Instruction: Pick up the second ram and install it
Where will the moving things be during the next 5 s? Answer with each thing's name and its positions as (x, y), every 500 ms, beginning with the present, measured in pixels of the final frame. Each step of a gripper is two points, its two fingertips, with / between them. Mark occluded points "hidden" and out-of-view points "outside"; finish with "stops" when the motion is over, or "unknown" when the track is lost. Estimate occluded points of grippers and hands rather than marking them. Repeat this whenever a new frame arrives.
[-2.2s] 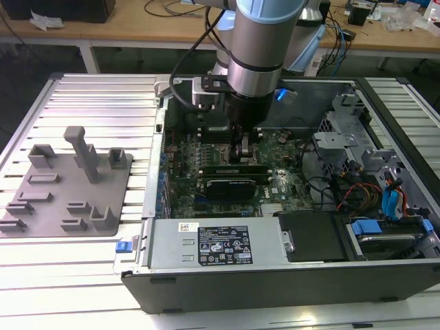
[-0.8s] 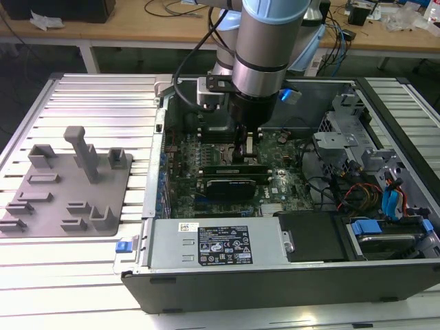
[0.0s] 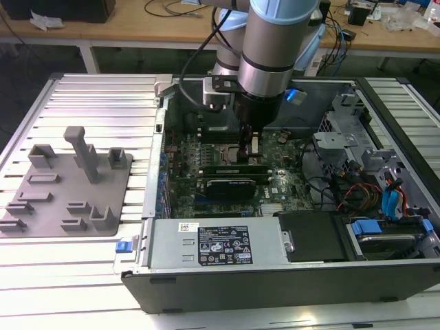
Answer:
gripper: (241, 166)/(241, 166) (247, 166)/(247, 166) (254, 165)/(254, 165) (260, 167)/(260, 167) (259, 166)/(259, 166) (261, 167)/(261, 167) (263, 168)/(263, 168) stops

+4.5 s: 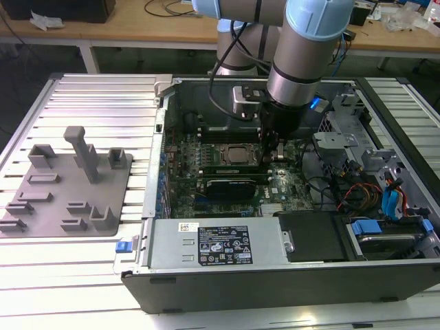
gripper: (262, 169)/(262, 169) (262, 170)/(262, 170) (262, 170)/(262, 170) (264, 164)/(264, 164) (263, 163)/(263, 163) (257, 163)/(257, 163) (249, 163)/(249, 163) (239, 164)/(239, 164) (231, 164)/(231, 164) (226, 164)/(226, 164) (223, 166)/(223, 166)

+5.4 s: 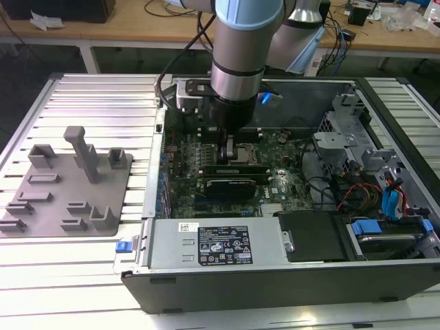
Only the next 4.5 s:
gripper: (221, 168)/(221, 168) (222, 168)/(222, 168) (222, 169)/(222, 169) (222, 171)/(222, 171) (222, 171)/(222, 171) (222, 172)/(222, 172) (222, 168)/(222, 168) (223, 166)/(223, 166) (235, 165)/(235, 165) (240, 165)/(240, 165)

